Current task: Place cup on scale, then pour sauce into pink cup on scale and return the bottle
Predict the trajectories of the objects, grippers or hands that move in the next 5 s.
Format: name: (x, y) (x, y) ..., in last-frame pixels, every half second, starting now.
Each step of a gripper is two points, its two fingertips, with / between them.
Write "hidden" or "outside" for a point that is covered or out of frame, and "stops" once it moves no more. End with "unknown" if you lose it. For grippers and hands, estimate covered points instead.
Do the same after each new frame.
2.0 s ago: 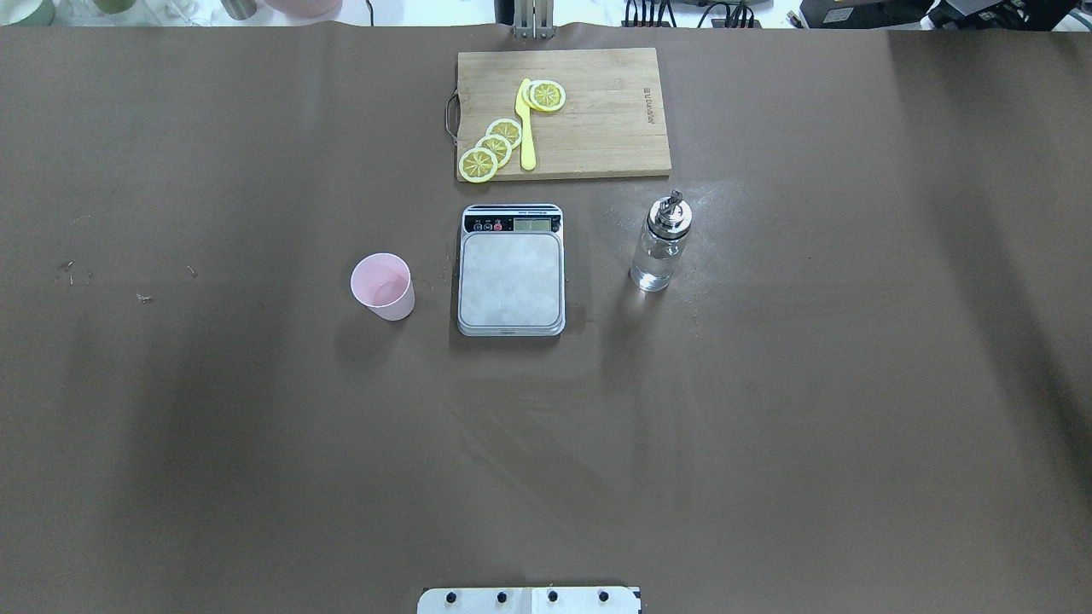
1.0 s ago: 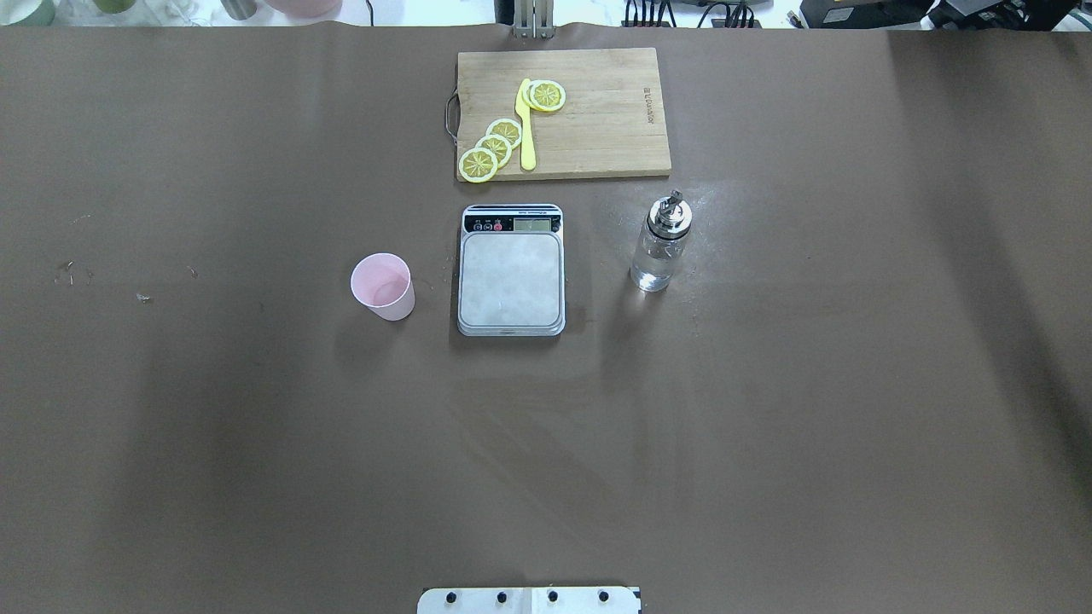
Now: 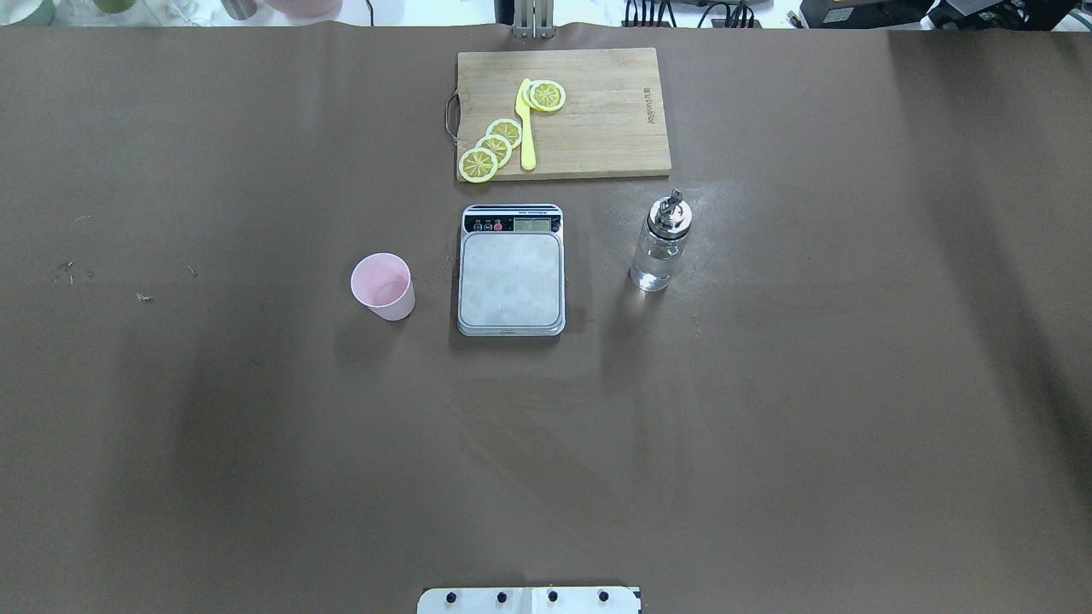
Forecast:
robot's left gripper: outside outside outside (44, 180)/(110, 184) (182, 216)/(248, 216) (272, 254)/(335, 254) (306, 263)/(368, 265) (313, 261)/(372, 265) (322, 273)/(380, 277) (332, 284)/(385, 289) (346, 289)/(369, 291)

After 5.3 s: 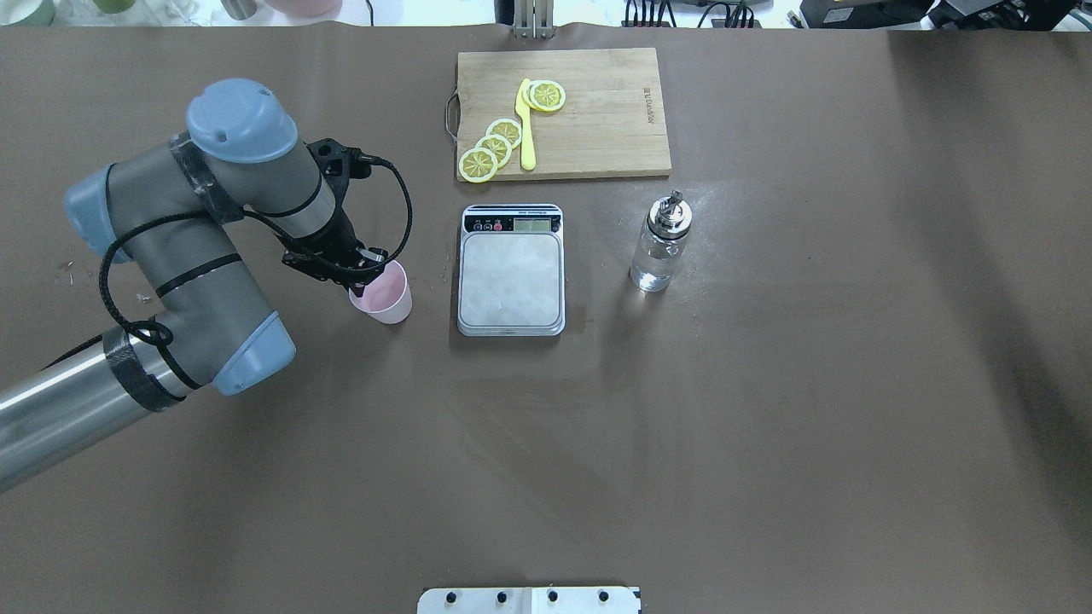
pink plastic cup: (380, 292) (397, 272) (414, 253) (459, 234) (495, 225) (502, 244) (510, 264) stops
robot's left gripper: (357, 290)/(359, 290) (365, 285)/(367, 285) (388, 253)/(389, 253) (436, 225)/(438, 225) (468, 222)/(470, 223) (477, 245)/(479, 246) (483, 258)/(484, 258) (481, 257)/(491, 258) (456, 232)/(504, 236) (357, 184)/(423, 187) (196, 147)/(262, 156)
robot's right gripper: outside outside outside outside outside (1065, 185)/outside (1053, 182)/outside (1050, 179)/outside (1050, 179)/outside (1048, 184)/outside (1007, 217)/(1061, 195)

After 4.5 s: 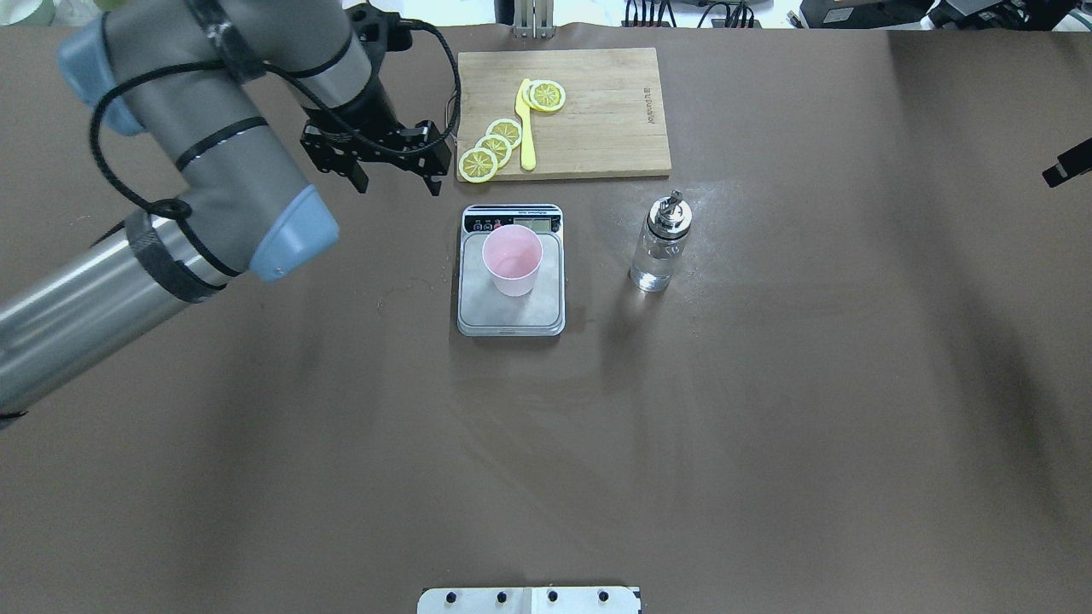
robot's left gripper: (368, 187)/(435, 190) (211, 148)/(277, 157) (41, 140)/(110, 155) outside/(12, 162) outside outside outside outside outside outside outside
robot's right gripper: (1048, 182)/outside (1015, 215)/(1068, 192) (916, 240)/(968, 220) (857, 260)/(908, 238) (796, 282)/(846, 254) (727, 295)/(779, 265) (688, 304)/(740, 272) (676, 317)/(729, 284) (670, 308)/(722, 276) (669, 299)/(721, 266) (653, 287)/(706, 255)

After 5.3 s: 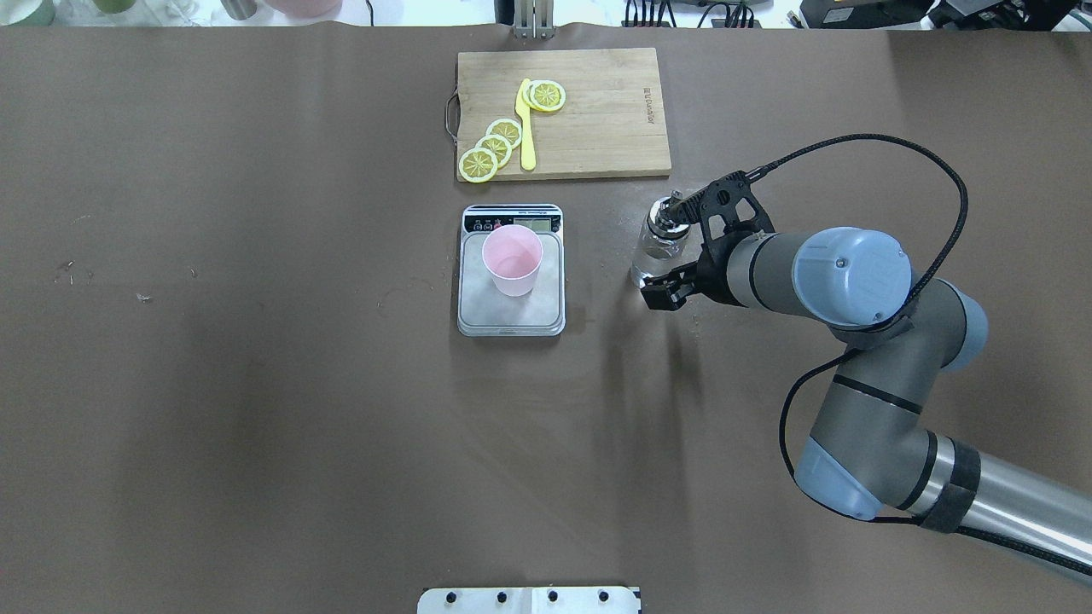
glass bottle with metal spout: (660, 244) (660, 244) (660, 244) (660, 244) (660, 244) (660, 244) (661, 242) (662, 235) (663, 228) (662, 216) (663, 213)
robot's right gripper: (649, 284)/(702, 252) (646, 279)/(698, 247) (642, 273)/(693, 242) (637, 259)/(690, 228) (638, 256)/(690, 225) (630, 250)/(683, 220) (631, 246)/(679, 219) (636, 241)/(673, 221) (640, 232)/(678, 213) (635, 216)/(675, 195) (639, 217)/(682, 193)

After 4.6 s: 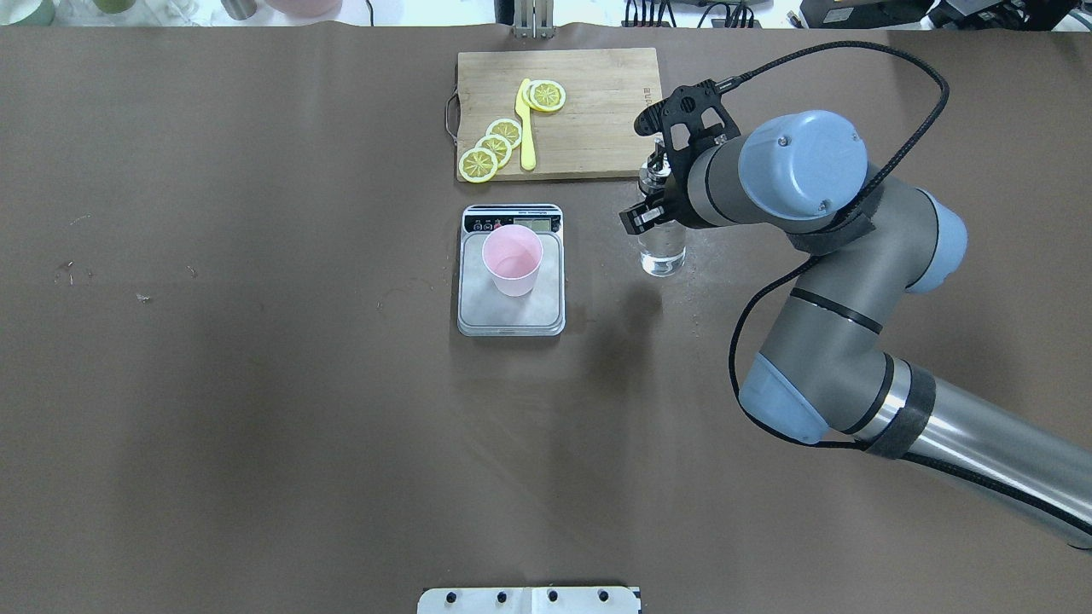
glass bottle with metal spout: (662, 213) (663, 213) hidden hidden hidden hidden hidden (638, 193) (632, 196) (640, 203) (645, 209)
robot's right gripper: (634, 215)/(675, 195) (637, 221)/(681, 196) (615, 242)/(658, 212) (592, 241)/(633, 206) (592, 236)/(629, 198) (591, 234)/(622, 192) (604, 220)/(630, 174) (612, 209)/(632, 160) (605, 216)/(620, 166) (621, 223)/(633, 174) (630, 229)/(641, 181)

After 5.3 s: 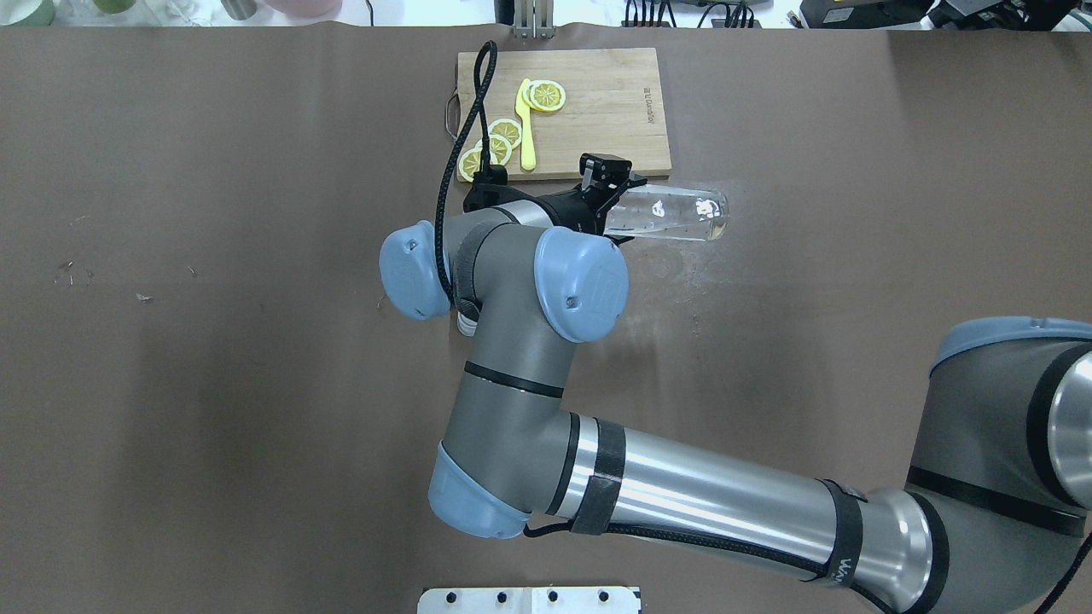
glass bottle with metal spout: (645, 211) (644, 209) (640, 206) (645, 205) (647, 205) (647, 205) (647, 206) (626, 206) (604, 206) hidden (664, 160)
robot's right gripper: (630, 231)/(640, 183) (631, 228)/(638, 179) (628, 226)/(634, 177) (635, 223)/(640, 174) (636, 225)/(641, 176) (638, 224)/(641, 175) (636, 224)/(641, 176) (604, 224)/(616, 178) (580, 220)/(599, 178) (601, 195)/(629, 154) (643, 179)/(677, 144)

